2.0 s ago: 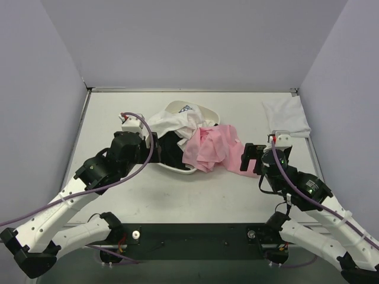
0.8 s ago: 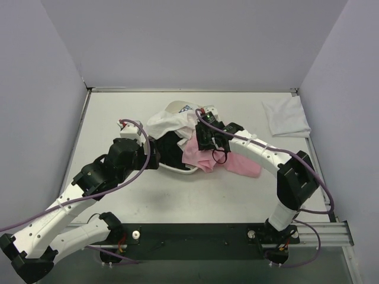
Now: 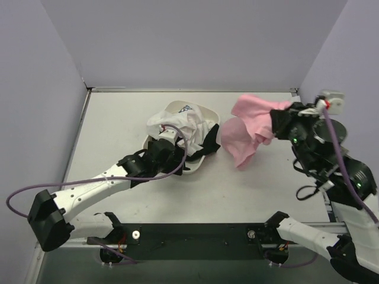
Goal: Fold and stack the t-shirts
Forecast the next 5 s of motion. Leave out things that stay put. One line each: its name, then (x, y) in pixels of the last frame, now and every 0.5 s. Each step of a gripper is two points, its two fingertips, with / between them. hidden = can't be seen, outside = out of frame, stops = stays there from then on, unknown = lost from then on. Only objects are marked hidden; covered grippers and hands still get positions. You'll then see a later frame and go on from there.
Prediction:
pink t-shirt: (250, 127) (256, 172) (256, 174) (255, 175) (254, 175) (252, 175) (251, 175) (240, 165) (222, 155) (171, 167) (171, 167)
white laundry basket with clothes: (181, 136) (181, 136) (181, 136) (161, 130) (139, 118) (126, 107) (102, 106) stops
robot's left gripper: (163, 160)/(182, 165) (193, 152)/(210, 160) (194, 156)/(206, 161) (186, 150)/(187, 150) (161, 135)/(162, 135) (151, 121)/(153, 121) (125, 118)/(126, 118) (116, 121)/(133, 120) (120, 98)/(141, 93) (122, 126)/(143, 123) (142, 142)/(162, 142)
robot's right gripper: (270, 110)/(273, 110) (267, 146)/(270, 146) (268, 152)/(270, 153) (262, 155)/(264, 155) (256, 155)/(258, 155) (252, 157)/(255, 157) (249, 158)/(252, 158) (244, 156)/(247, 156) (201, 129)/(204, 128) (164, 164)/(186, 153) (211, 165)/(226, 162)

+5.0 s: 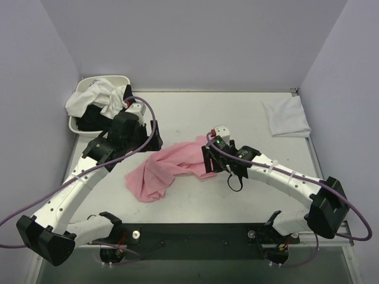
pink t-shirt: (171, 167) (171, 167) (171, 167) (173, 166) (209, 166) (218, 165) stops
robot's left gripper: (141, 142)/(161, 142) (143, 144)/(163, 144) (144, 144)/(164, 143) (145, 145)/(165, 145) (166, 160)/(184, 165) (198, 194)/(215, 207) (193, 191)/(211, 199) (199, 197)/(210, 201) (199, 197)/(208, 200) (200, 194)/(200, 194) (198, 194)/(198, 194)
robot's right gripper: (209, 165)/(225, 161) (214, 160)/(226, 160) (210, 164)/(221, 164) (215, 162)/(217, 162) (243, 136)/(245, 137) (246, 153)/(247, 153) (248, 155)/(249, 155) (249, 157)/(250, 158) stops

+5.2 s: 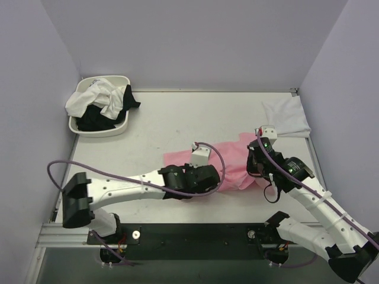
pink t-shirt: (217, 164) (212, 160) (198, 147) (192, 141) (202, 148) (201, 168) (200, 189) (199, 190) (196, 179) (193, 163) (190, 150)
robot's left gripper: (200, 181)/(200, 181) (171, 141)/(171, 141) (96, 111)/(96, 111) (86, 90)/(86, 90) (103, 101)/(103, 101) (66, 111)/(66, 111) (134, 144)/(134, 144) (143, 143)/(143, 143) (141, 122)/(141, 122) (137, 113)/(137, 113) (133, 110)/(133, 110)
robot's right gripper: (248, 162)/(250, 162) (257, 132)/(259, 132) (291, 106)/(293, 106) (294, 92)/(296, 92) (318, 121)/(320, 119) (330, 133)/(332, 131) (264, 122)/(266, 122) (252, 126)/(253, 127) (246, 113)/(247, 113) (238, 100)/(239, 100) (233, 99)/(235, 99)

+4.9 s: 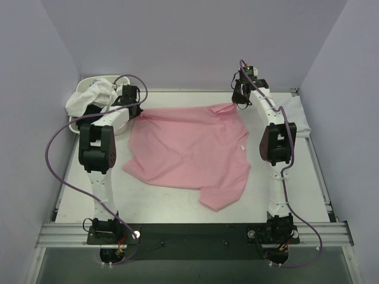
pink t-shirt: (190, 151) (190, 138) (191, 122) (190, 140) (214, 149) (211, 143) (195, 91) (205, 123) (205, 138) (205, 147) (205, 156)
robot's left gripper: (135, 113)/(135, 113) (122, 85)/(122, 85) (90, 68)/(90, 68) (115, 64)/(115, 64) (157, 91)/(157, 91) (143, 113)/(143, 113) (135, 55)/(135, 55) (99, 83)/(99, 83) (143, 63)/(143, 63) (157, 115)/(157, 115) (151, 107)/(151, 107)
robot's right gripper: (235, 102)/(236, 102) (231, 86)/(233, 86) (273, 78)/(275, 77) (258, 68)/(261, 67) (247, 73)/(249, 73) (233, 106)/(234, 106) (249, 56)/(251, 56) (298, 98)/(300, 97) (266, 64)/(268, 63) (238, 101)/(239, 101) (235, 97)/(236, 97)

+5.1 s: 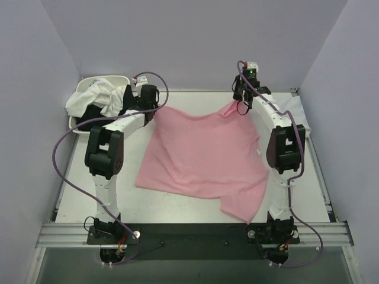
pink t-shirt: (205, 157) (198, 145) (193, 137) (193, 137) (193, 137) (193, 137) (192, 138) (191, 143) stops
robot's left gripper: (150, 105)/(150, 105) (135, 101)/(146, 96) (131, 102)/(148, 95) (143, 150)/(160, 145) (145, 156)/(162, 150) (141, 160)/(158, 153) (139, 166)/(156, 159) (136, 173)/(154, 167) (126, 181)/(144, 172) (121, 186)/(135, 173) (137, 162)/(150, 151)
robot's right gripper: (236, 96)/(237, 96) (233, 90)/(249, 95) (228, 95)/(247, 101) (221, 145)/(241, 148) (223, 161)/(242, 165) (218, 169)/(236, 175) (225, 178)/(244, 184) (230, 183)/(249, 189) (234, 180)/(253, 186) (235, 182)/(254, 188) (221, 145)/(241, 151)

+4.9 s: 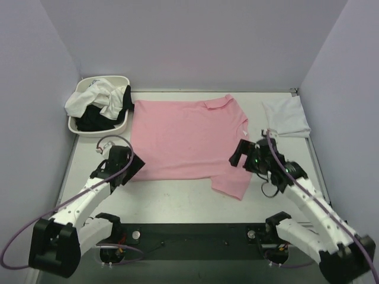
pink t-shirt: (191, 143) (191, 143) (191, 144) (192, 151) (194, 167) (193, 170) stops
robot's left gripper: (131, 174)/(144, 162) (153, 139)/(168, 131) (150, 144)/(166, 140) (150, 153)/(166, 149) (149, 171)/(166, 167) (154, 145)/(174, 140) (152, 148)/(172, 144) (146, 152)/(165, 147) stops
robot's right gripper: (229, 159)/(250, 165) (214, 141)/(234, 144) (216, 145)/(236, 148) (218, 156)/(238, 157) (222, 171)/(243, 173) (214, 124)/(235, 128) (210, 115)/(228, 123) (209, 120)/(225, 128) (217, 123)/(226, 128) (221, 127)/(226, 130) (223, 123)/(227, 125)

